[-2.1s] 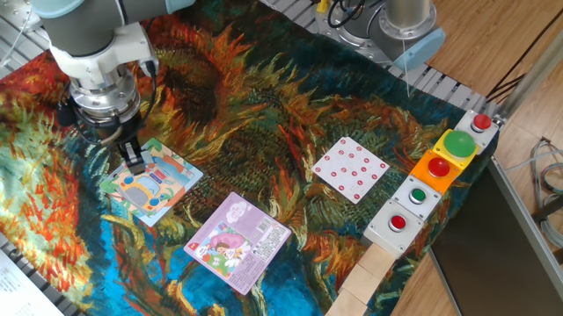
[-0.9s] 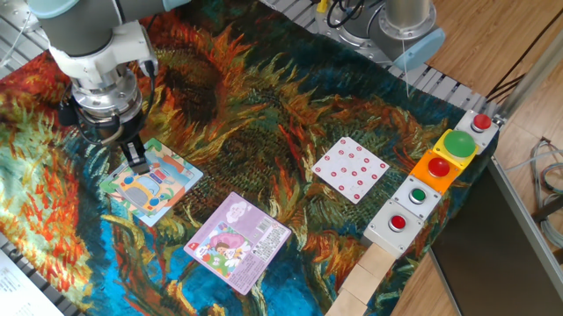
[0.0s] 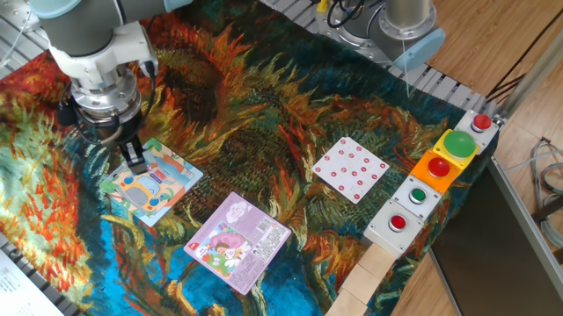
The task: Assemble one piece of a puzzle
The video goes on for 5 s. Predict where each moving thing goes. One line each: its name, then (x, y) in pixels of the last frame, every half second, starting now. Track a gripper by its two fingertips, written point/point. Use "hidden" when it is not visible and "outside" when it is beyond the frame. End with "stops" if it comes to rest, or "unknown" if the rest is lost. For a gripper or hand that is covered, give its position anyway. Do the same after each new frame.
gripper: (140, 163)/(140, 163) (140, 162)/(140, 163) (141, 164)/(141, 164) (142, 164)/(142, 165) (143, 163)/(143, 164) (148, 159)/(148, 159) (149, 151)/(150, 152) (149, 149)/(149, 150) (146, 150)/(146, 151) (143, 156)/(143, 156) (143, 156)/(143, 156)

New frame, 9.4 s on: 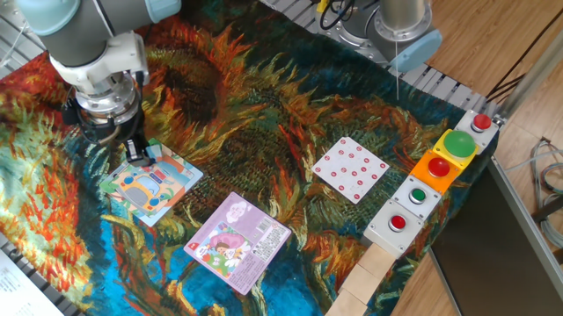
gripper: (147, 151)/(148, 161) (146, 153)/(148, 163) (145, 151)/(147, 169) (144, 149)/(147, 169) (144, 147)/(145, 166) (136, 165)/(136, 166) (126, 173)/(125, 173) (126, 177)/(125, 177) (128, 179)/(127, 179) (137, 180)/(137, 179) (157, 172)/(156, 171)

